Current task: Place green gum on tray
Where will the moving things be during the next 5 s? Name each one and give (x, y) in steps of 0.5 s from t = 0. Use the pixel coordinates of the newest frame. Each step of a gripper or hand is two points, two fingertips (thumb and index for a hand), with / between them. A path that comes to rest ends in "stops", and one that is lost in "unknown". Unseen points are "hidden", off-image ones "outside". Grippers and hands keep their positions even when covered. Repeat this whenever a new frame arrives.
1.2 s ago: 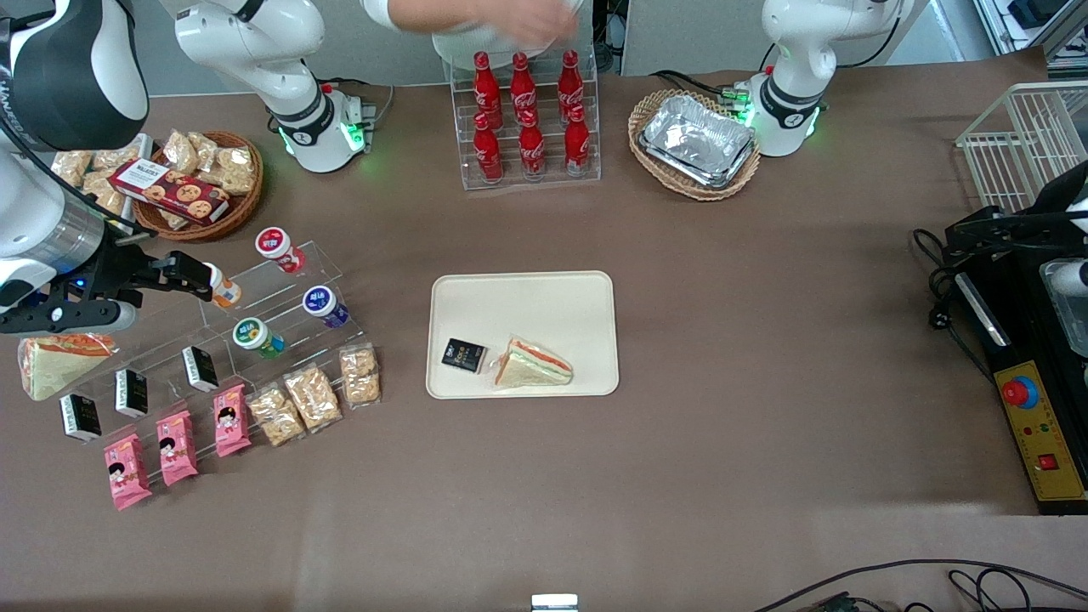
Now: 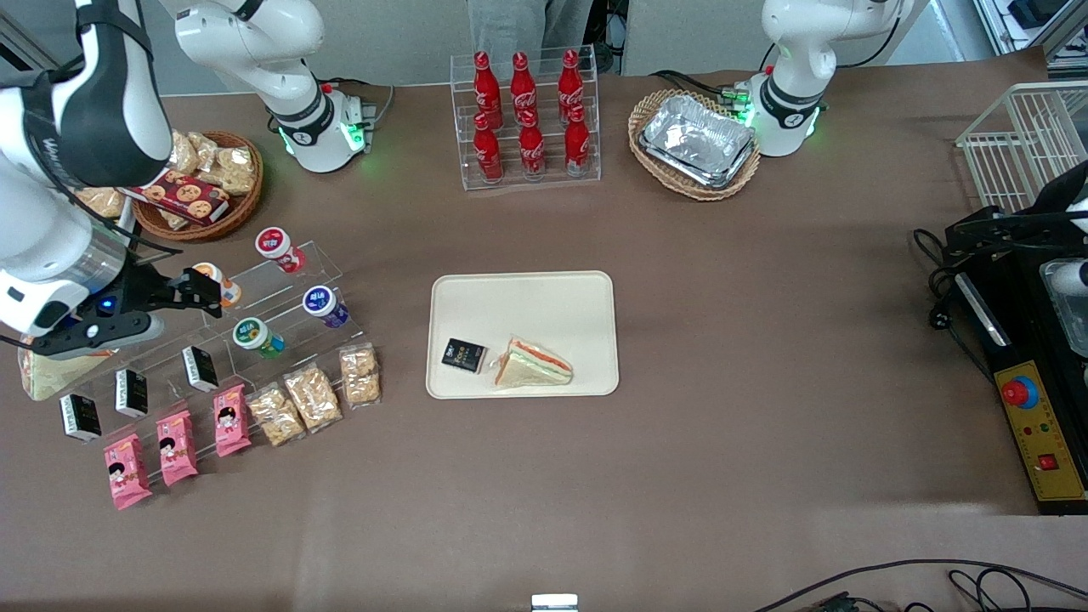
green gum bottle: (258, 337) (258, 337) (258, 337) (258, 337) (251, 336) (241, 335) (231, 333) (226, 302) (252, 269) (364, 272) (430, 291)
human hand on the left: outside outside outside outside outside outside outside outside (531, 24)/(525, 37) (514, 21)/(508, 34) (453, 49)/(448, 63)
gripper: (158, 328)/(219, 313) (198, 330)/(252, 317) (214, 339)/(265, 328) (228, 352)/(277, 342) (225, 352)/(271, 341) (235, 352)/(263, 345) (218, 352)/(248, 345) (178, 319)/(212, 310) (225, 271)/(262, 268) (349, 274)/(381, 277) (416, 294)/(443, 298)

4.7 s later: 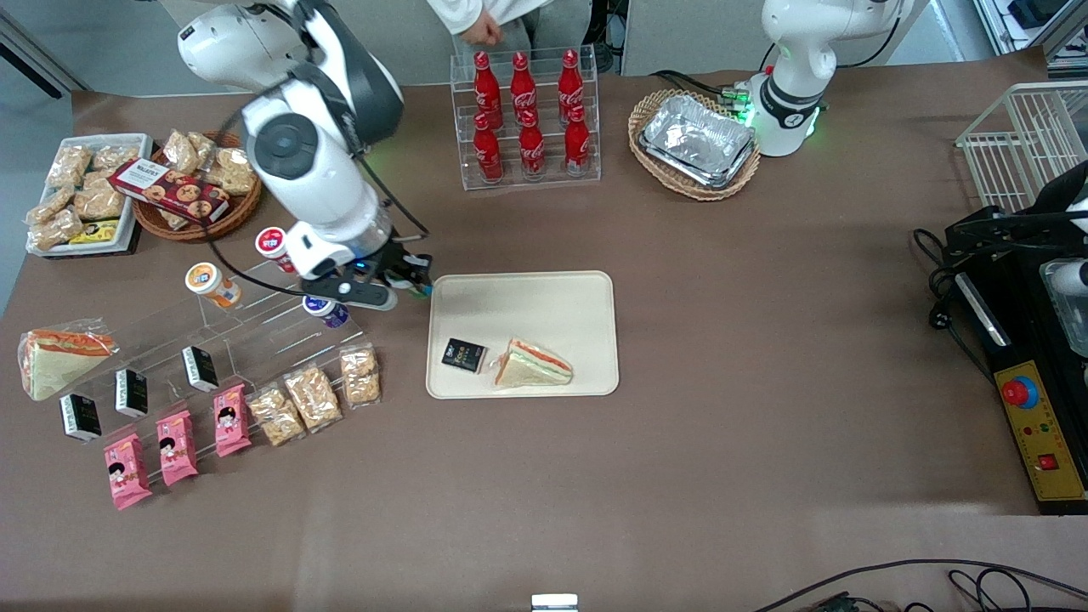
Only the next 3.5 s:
green gum bottle: (411, 282) (442, 297) (450, 296) (457, 294) stops
human hand on the left: (500, 31)/(493, 44) (424, 61)/(419, 75) (443, 55)/(436, 68) (462, 50)/(454, 62) (477, 42)/(469, 54) stops
human hand on the right: outside (558, 14)/(565, 26) (577, 23)/(583, 35) (596, 32)/(602, 44) (609, 37)/(614, 49) outside outside outside
gripper: (393, 283)/(423, 287) (422, 299)/(448, 303) (449, 297)/(473, 302) (443, 296)/(480, 302) (438, 297)/(478, 305) (410, 280)/(457, 287) (383, 227)/(441, 229) (259, 268)/(322, 260)

